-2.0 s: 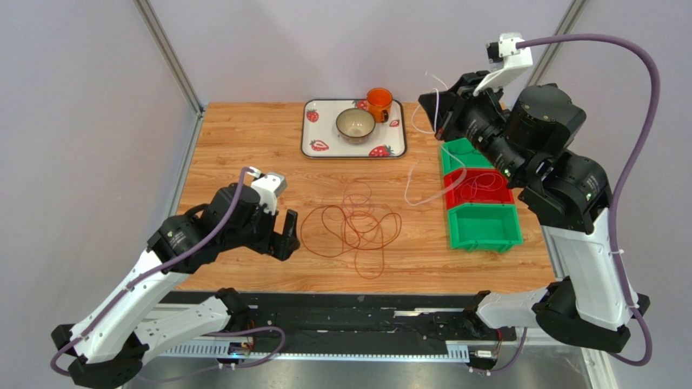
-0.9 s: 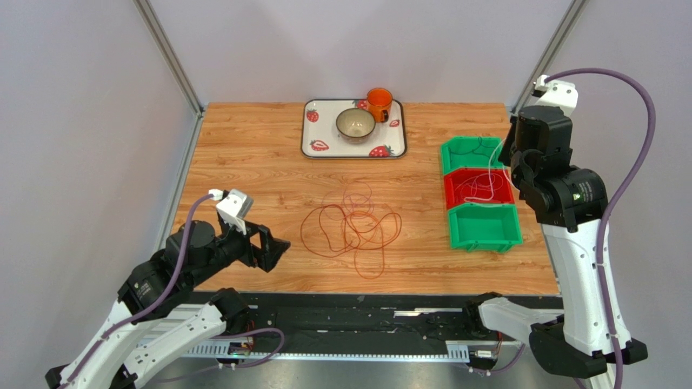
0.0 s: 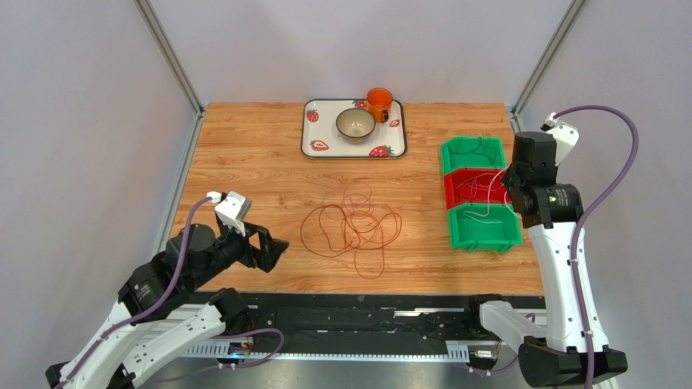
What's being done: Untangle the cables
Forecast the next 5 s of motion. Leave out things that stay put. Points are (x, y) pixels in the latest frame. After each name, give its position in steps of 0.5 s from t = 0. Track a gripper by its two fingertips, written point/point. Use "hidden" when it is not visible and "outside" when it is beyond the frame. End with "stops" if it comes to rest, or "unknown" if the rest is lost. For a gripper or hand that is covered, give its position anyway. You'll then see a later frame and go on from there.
white cable: (494, 205) (495, 217) (491, 219) (487, 226) (488, 227) (491, 227) (489, 223) (489, 227) stops
robot's right gripper: (521, 176)/(521, 176) (515, 194)/(515, 194) (508, 195)/(508, 195) (512, 212)/(512, 212) (510, 213)/(510, 213) (515, 208)/(515, 208) (511, 204)/(511, 204) (509, 208)/(517, 218) (513, 212)/(519, 219) (493, 231)/(498, 238) (494, 236)/(499, 245)

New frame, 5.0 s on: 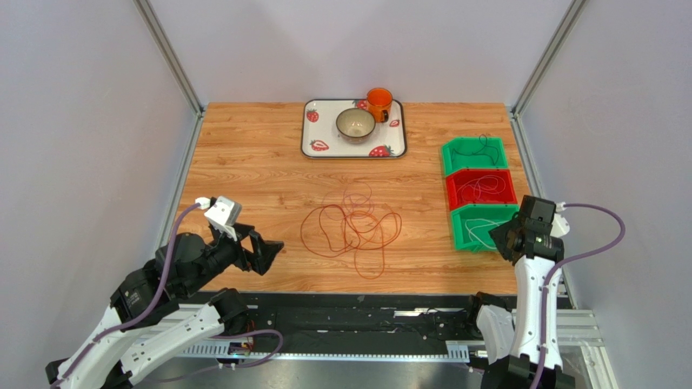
robot's left gripper: (256, 228)/(283, 242) (256, 228)/(283, 242) (256, 228)/(283, 242) (256, 228)/(283, 242) (256, 228)/(283, 242) (256, 228)/(283, 242) (255, 228)/(283, 242) (254, 228)/(281, 242) (253, 228)/(280, 242) (268, 228)/(296, 242) (323, 210)/(348, 222)
robot's right gripper: (493, 237)/(498, 245) (494, 243)/(499, 255) (496, 247)/(498, 251) (498, 248)/(498, 249) (502, 235)/(502, 235) (491, 226)/(491, 226) (486, 214)/(488, 219) (488, 204)/(493, 214) (499, 199)/(503, 206) (438, 204)/(444, 208) (411, 231)/(418, 234)

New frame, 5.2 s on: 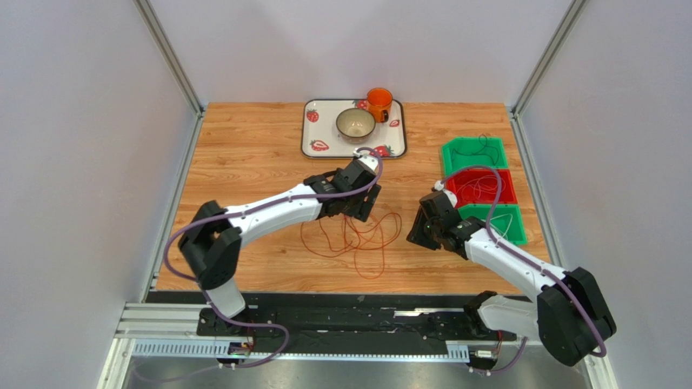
robot's left gripper: (341, 201)/(364, 211) (331, 188)/(353, 194) (336, 194)/(355, 198) (339, 196)/(355, 199) (347, 195)/(347, 195) (352, 174)/(352, 174) (351, 134)/(351, 134) (347, 127)/(347, 127) (337, 156)/(337, 156) (332, 176)/(332, 176) (335, 185)/(335, 185)
robot's right gripper: (408, 239)/(415, 241) (406, 240)/(413, 242) (403, 238)/(409, 240) (402, 237)/(408, 239) (401, 237)/(407, 238) (401, 236)/(407, 238) (401, 238)/(412, 241) (378, 202)/(398, 203) (361, 188)/(381, 188) (376, 191)/(396, 191) (362, 199)/(379, 198)

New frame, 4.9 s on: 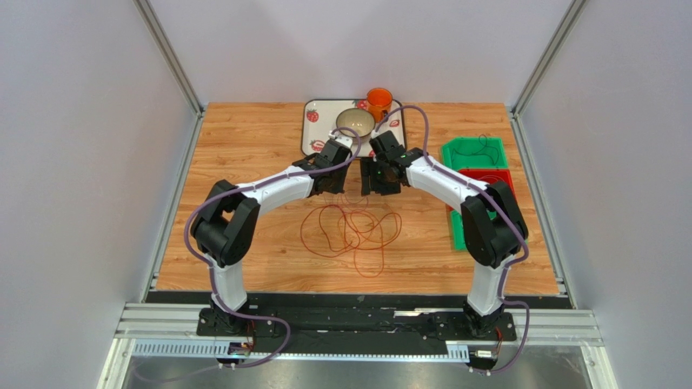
thin pink cable: (350, 201) (350, 200) (351, 199) (352, 198) (356, 195) (365, 193) (375, 188) (394, 159) (437, 121) (470, 122) (489, 162)
robot's left gripper: (337, 185)/(337, 185) (334, 179)/(334, 179) (335, 179)/(335, 179) (334, 178)/(334, 178) (326, 181)/(340, 183) (319, 160)/(343, 162) (263, 188)/(291, 191) (251, 220)/(279, 223) (255, 221)/(281, 224) stops
robot's right gripper: (364, 194)/(382, 194) (362, 194)/(377, 194) (364, 195)/(375, 194) (368, 194)/(369, 193) (368, 193)/(368, 193) (383, 189)/(383, 189) (395, 165)/(395, 165) (429, 115)/(429, 115) (475, 92)/(475, 92) (513, 69)/(513, 69) (546, 92)/(546, 92)

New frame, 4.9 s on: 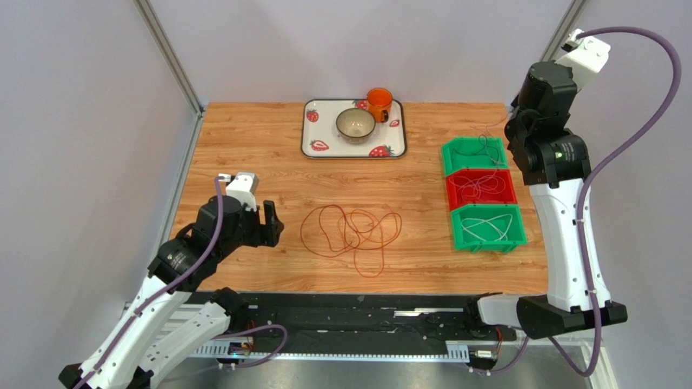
thin pink cable: (490, 160) (487, 181) (483, 187) stops
robot's right gripper: (545, 89)/(545, 89) (546, 109)/(546, 109) (531, 153)/(531, 153) (524, 166)/(524, 166) (512, 180)/(512, 180) (509, 193)/(509, 193) (516, 199)/(516, 199) (504, 209)/(504, 209) (504, 218)/(504, 218) (505, 220)/(505, 220) (503, 210)/(503, 210)

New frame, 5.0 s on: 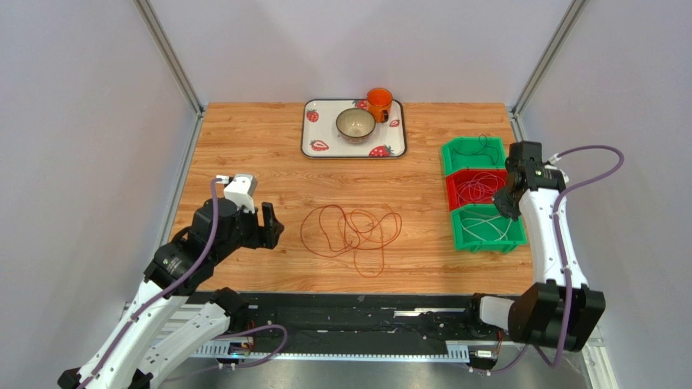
robot's left gripper: (257, 222)/(283, 226) (257, 222)/(283, 226) (258, 222)/(283, 226) (258, 222)/(283, 226) (258, 222)/(283, 226) (258, 222)/(283, 226) (258, 222)/(283, 226) (256, 222)/(285, 226) (271, 221)/(299, 225) (302, 215)/(327, 216) (304, 220)/(327, 221)
robot's right gripper: (503, 213)/(503, 213) (503, 196)/(503, 196) (504, 194)/(504, 194) (501, 179)/(513, 189) (492, 178)/(492, 178) (479, 194)/(479, 194) (482, 185)/(482, 185) (448, 162)/(455, 165) (399, 205)/(409, 206) (376, 227)/(389, 227) (367, 229)/(382, 229)

